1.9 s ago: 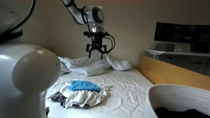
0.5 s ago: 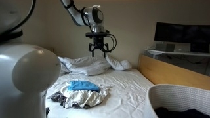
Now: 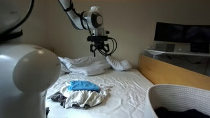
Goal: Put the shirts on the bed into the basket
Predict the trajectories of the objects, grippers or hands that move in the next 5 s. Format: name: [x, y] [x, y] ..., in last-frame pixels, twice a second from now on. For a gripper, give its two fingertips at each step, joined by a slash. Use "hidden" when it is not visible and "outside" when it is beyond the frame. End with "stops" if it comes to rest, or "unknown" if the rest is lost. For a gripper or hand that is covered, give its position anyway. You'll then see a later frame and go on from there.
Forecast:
gripper: [106, 57]/[95, 57] [105, 58]/[94, 58] [105, 58]/[94, 58] [102, 58]/[91, 58] [99, 62]/[89, 61] [101, 65]/[90, 64] [101, 65]/[90, 64] [101, 65]/[90, 64] [100, 65]/[89, 64] [93, 65]/[84, 66] [91, 67]/[83, 68]

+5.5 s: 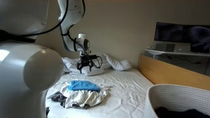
blue shirt: [83, 86] [83, 86] [83, 86] [84, 86] [85, 86] [85, 86] [86, 85] [87, 83] [88, 78] [89, 73] [92, 67]
white shirt: [85, 95] [85, 95] [85, 95] [85, 95] [85, 95] [85, 95] [85, 94] [84, 93] [84, 90] [83, 87] [83, 83]
gripper: [90, 71]/[81, 73] [85, 77]/[77, 81] [78, 84]/[71, 89] [79, 87]/[74, 94] [81, 86]/[77, 92] [81, 88]/[79, 90] [81, 87]/[80, 89] [81, 82]/[80, 83] [75, 86]/[74, 87] [80, 73]/[79, 73] [84, 61]/[83, 61]

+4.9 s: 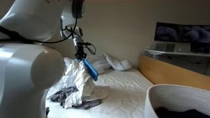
blue shirt: [90, 69] [96, 61] [103, 53] [107, 50] [111, 47] [116, 42] [126, 29] [152, 15] [185, 5] hidden hidden
white shirt: [82, 85] [86, 79] [91, 73] [93, 71] [95, 68] [100, 64] [112, 54] [134, 48] [155, 43] [164, 39] [166, 38]
gripper: [84, 63]/[82, 64] [88, 53]/[86, 53] [97, 44]/[95, 44] [112, 37]/[110, 37] [112, 29]/[109, 29] [112, 30]/[110, 30] [120, 16]/[117, 16] outside outside outside outside

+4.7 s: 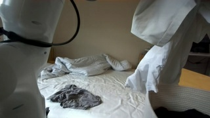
blue shirt: hidden hidden [203, 2] hidden hidden hidden hidden hidden [208, 26] hidden hidden
white shirt: [166, 38] [167, 39] [172, 45] [181, 54] [182, 61] [184, 67] [185, 73] [186, 77] [186, 82] [185, 85] [185, 88]

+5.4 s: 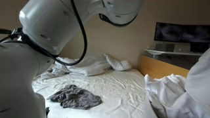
white shirt: [184, 91] [184, 95] [182, 96] [176, 97] stops

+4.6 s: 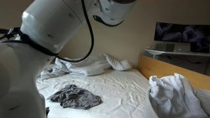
gripper: outside outside [209, 8]/[193, 4] [179, 0]/outside [180, 3]/outside [155, 12]/[148, 1] [135, 11]/outside [126, 9]/outside [126, 13]/outside [123, 20]/[125, 7] [120, 19]/[122, 5]

